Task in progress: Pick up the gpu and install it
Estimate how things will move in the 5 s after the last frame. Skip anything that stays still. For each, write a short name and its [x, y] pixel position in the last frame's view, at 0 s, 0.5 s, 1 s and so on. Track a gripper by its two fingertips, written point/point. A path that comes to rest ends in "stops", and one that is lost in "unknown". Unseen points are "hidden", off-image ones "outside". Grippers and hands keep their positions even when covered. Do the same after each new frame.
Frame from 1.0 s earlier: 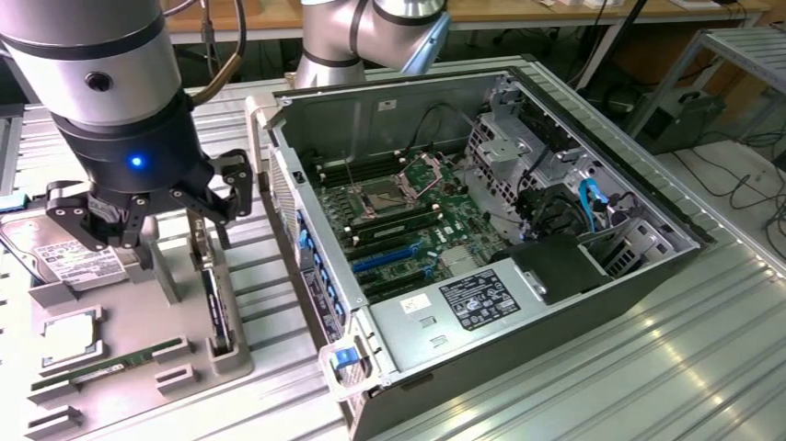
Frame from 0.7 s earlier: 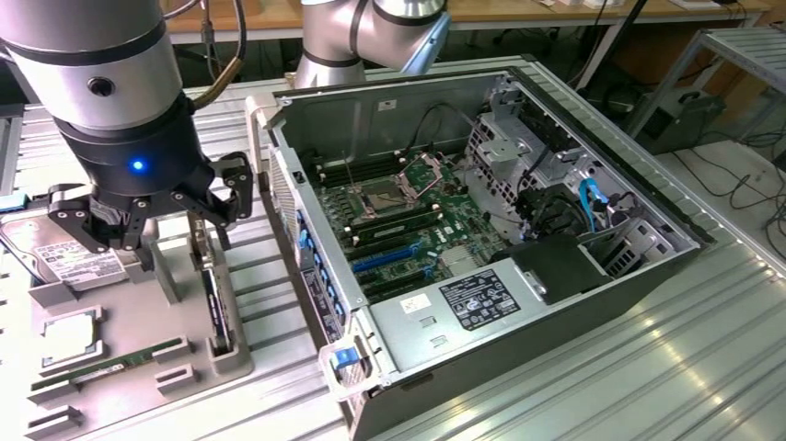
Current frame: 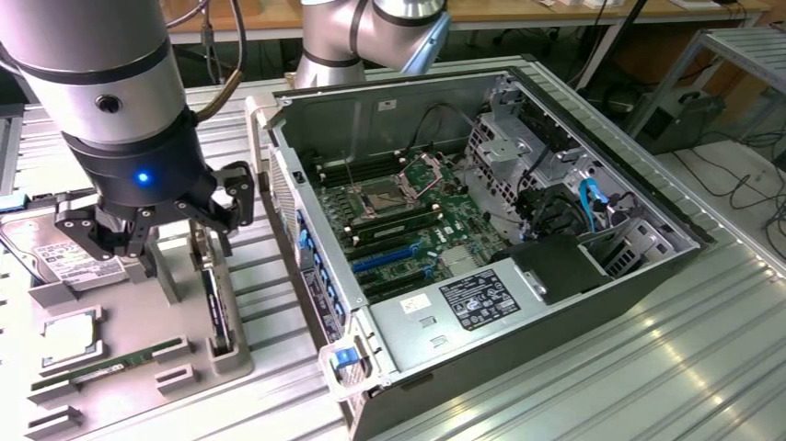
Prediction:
gripper: [224, 251]/[157, 269] [226, 256]/[160, 273] [227, 261]/[163, 279] [229, 267]/[166, 285] [232, 272]/[170, 290] [234, 277]/[174, 295] [236, 283]/[177, 299] [239, 286]/[181, 302] [240, 289]/[183, 305] [235, 294]/[192, 306] [232, 296]/[196, 306]

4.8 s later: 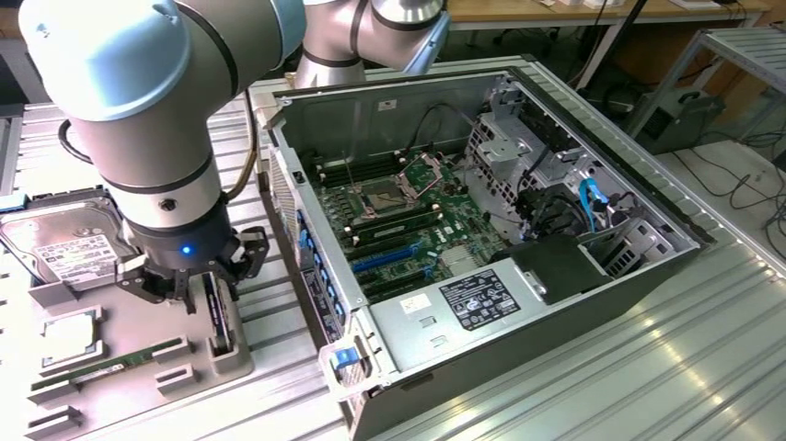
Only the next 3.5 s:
gripper: [235, 295]/[192, 307] [232, 296]/[196, 306] [230, 298]/[201, 306] [230, 298]/[202, 306] [227, 299]/[207, 305] stops

